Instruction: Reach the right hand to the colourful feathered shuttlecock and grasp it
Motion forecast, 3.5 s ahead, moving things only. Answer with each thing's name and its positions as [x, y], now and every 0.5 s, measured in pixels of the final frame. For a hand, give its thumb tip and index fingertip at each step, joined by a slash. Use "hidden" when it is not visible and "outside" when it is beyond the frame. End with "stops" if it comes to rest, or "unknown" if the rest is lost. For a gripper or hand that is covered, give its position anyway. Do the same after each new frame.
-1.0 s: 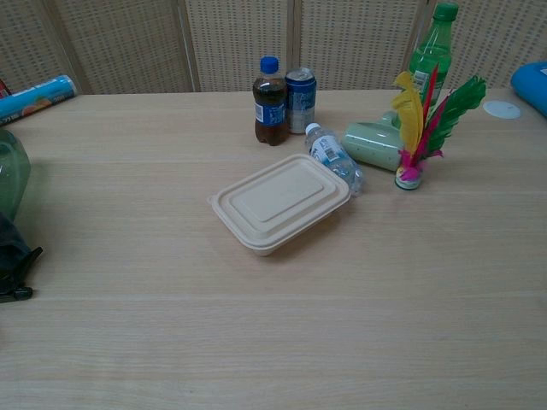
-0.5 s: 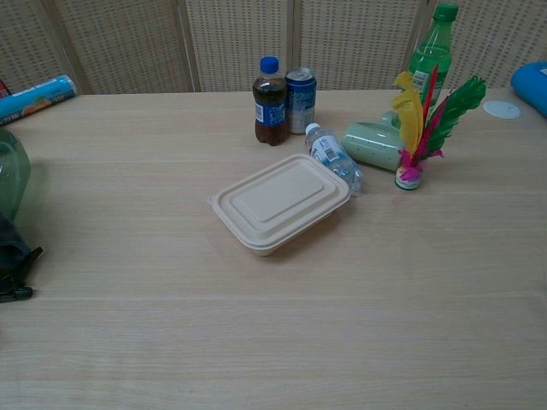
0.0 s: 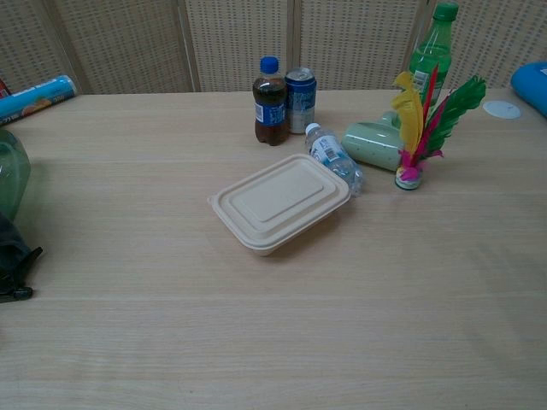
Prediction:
colourful feathered shuttlecock: [428, 129] [428, 129] [428, 129] [428, 129] [428, 128] [424, 128] [424, 127] [442, 125]
right robot hand: outside [455, 157]/[470, 93] [443, 153]/[465, 107] [430, 152]/[456, 119] [406, 147]/[441, 122] [390, 130]/[431, 110] [399, 148]/[430, 116] [409, 138]/[445, 114]

